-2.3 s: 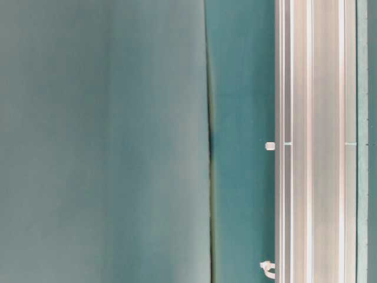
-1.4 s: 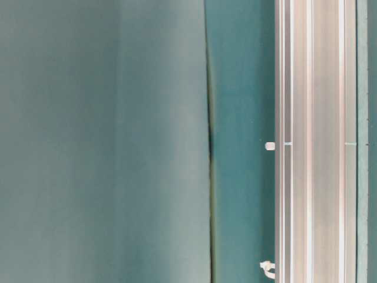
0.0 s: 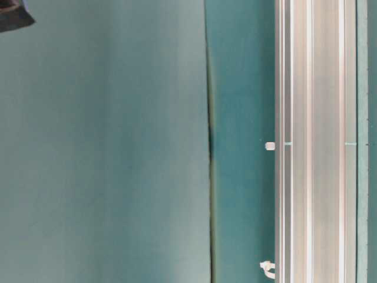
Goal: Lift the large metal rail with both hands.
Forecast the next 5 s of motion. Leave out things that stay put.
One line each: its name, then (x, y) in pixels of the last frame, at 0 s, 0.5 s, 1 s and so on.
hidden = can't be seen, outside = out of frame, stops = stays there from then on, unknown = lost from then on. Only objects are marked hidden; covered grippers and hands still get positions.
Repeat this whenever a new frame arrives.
large metal rail: (316, 143) (316, 143) (316, 143) (316, 143) (316, 143) (316, 143) (294, 141) (207, 139) (103, 139) (40, 137) hidden

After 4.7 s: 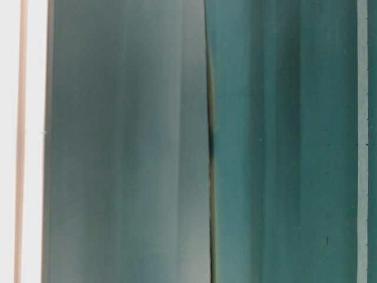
large metal rail: (18, 136) hidden hidden hidden (43, 144) (132, 145) (195, 145) (247, 144) (298, 143) (314, 144) (318, 143)

